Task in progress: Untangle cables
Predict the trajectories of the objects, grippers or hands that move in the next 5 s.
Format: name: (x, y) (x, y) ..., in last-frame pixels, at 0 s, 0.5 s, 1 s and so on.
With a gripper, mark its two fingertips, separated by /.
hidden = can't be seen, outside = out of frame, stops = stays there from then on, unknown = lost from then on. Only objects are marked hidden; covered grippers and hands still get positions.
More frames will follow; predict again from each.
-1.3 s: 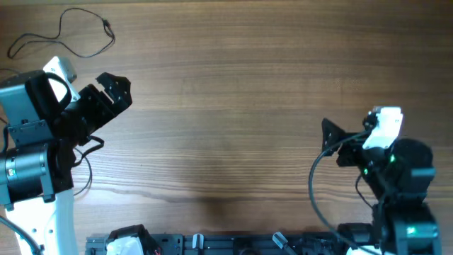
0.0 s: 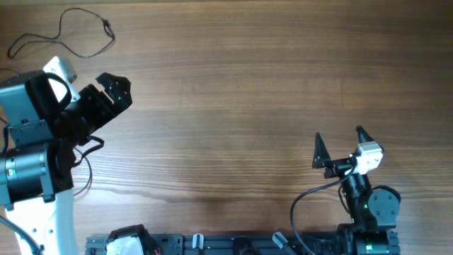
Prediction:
robot's left gripper: (96, 105)/(127, 82) (96, 105)/(127, 82) (96, 105)/(127, 82) (96, 105)/(127, 82) (96, 105)/(127, 82) (110, 111)/(143, 90) (117, 150)/(150, 138) (123, 144)/(154, 138) (125, 135)/(157, 133) (117, 136)/(153, 134) (97, 141)/(136, 132)

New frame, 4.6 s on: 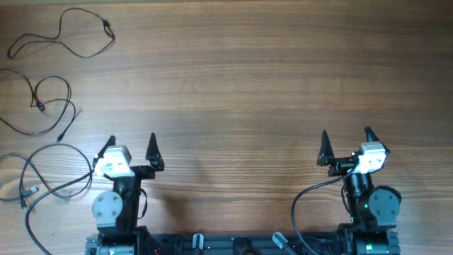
robot's left gripper: (114, 137)/(151, 134) (98, 141)/(137, 133) (104, 138)/(143, 133) stops

